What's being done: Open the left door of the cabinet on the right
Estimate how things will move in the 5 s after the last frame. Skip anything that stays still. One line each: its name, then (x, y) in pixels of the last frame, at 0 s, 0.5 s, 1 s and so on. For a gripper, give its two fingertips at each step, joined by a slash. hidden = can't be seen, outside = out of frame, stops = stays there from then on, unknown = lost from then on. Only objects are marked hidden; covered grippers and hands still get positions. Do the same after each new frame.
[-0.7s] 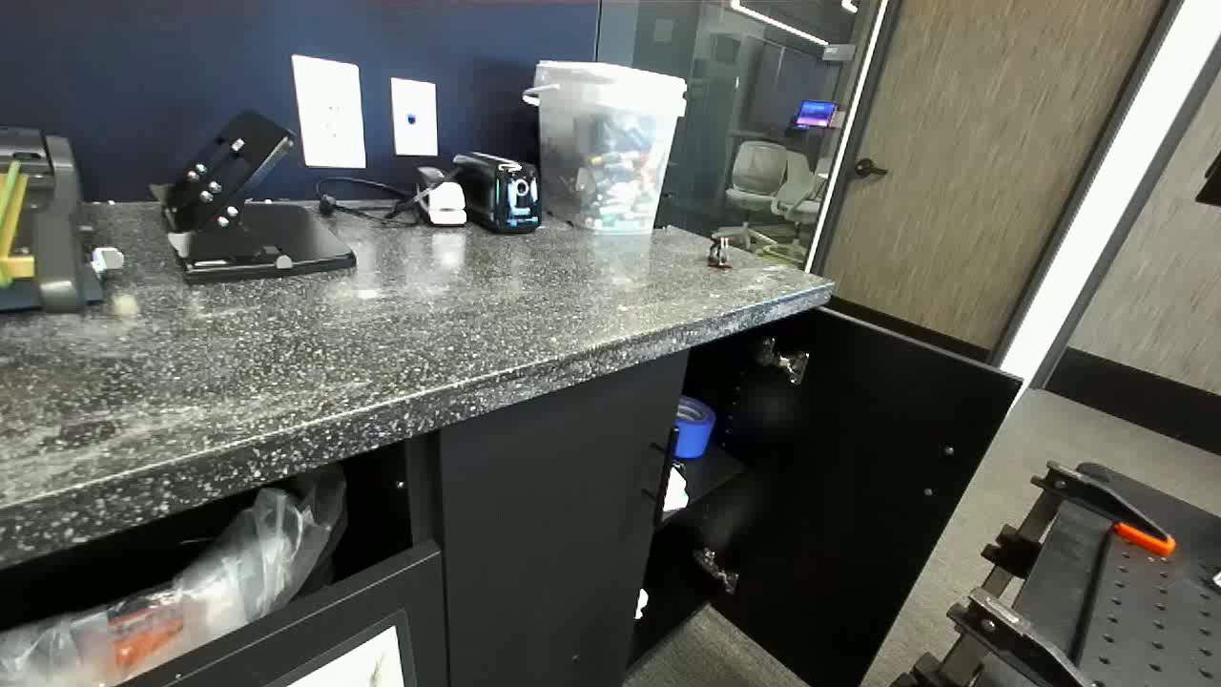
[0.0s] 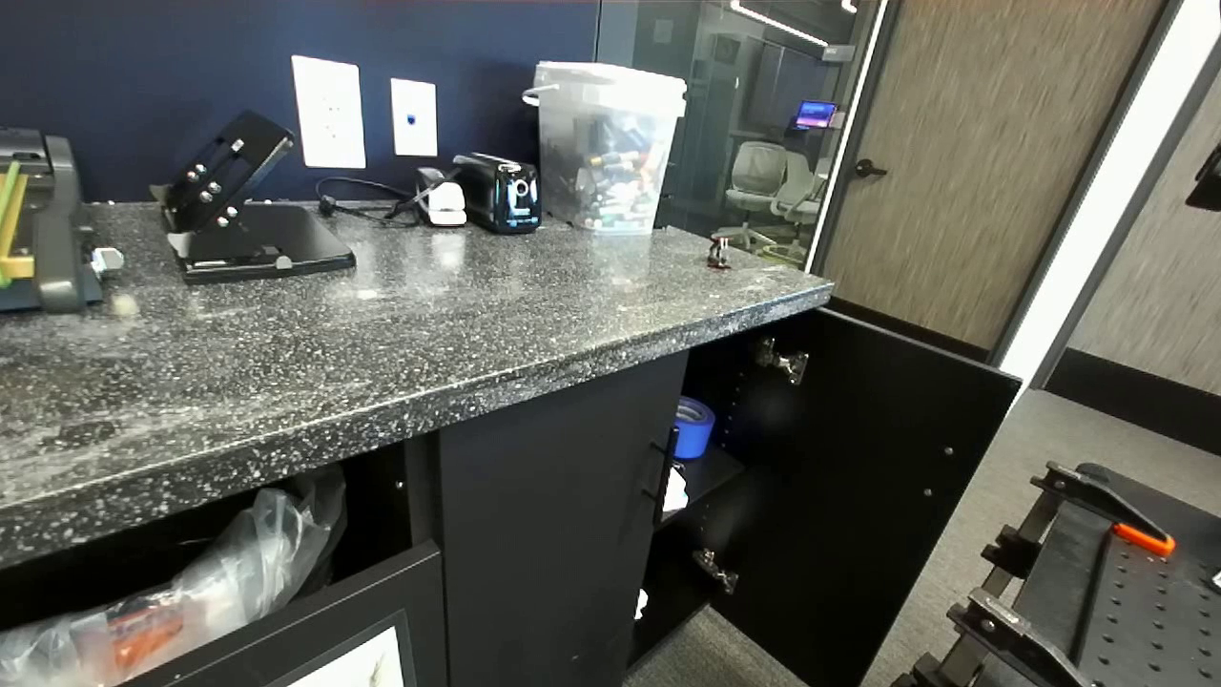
black cabinet door: (551, 544) (551, 544) (551, 544) (551, 544) (551, 544) (551, 544) (551, 544) (551, 544) (557, 549) (567, 560) (578, 573)
robot gripper: outside outside (829, 386)/(881, 367) (721, 449)/(764, 430) (626, 499)/(661, 481) (632, 485)/(662, 468) (636, 480)/(664, 464) (641, 475)/(663, 465) (659, 491)/(673, 484) (681, 529)/(693, 522) (704, 574)/(716, 567)

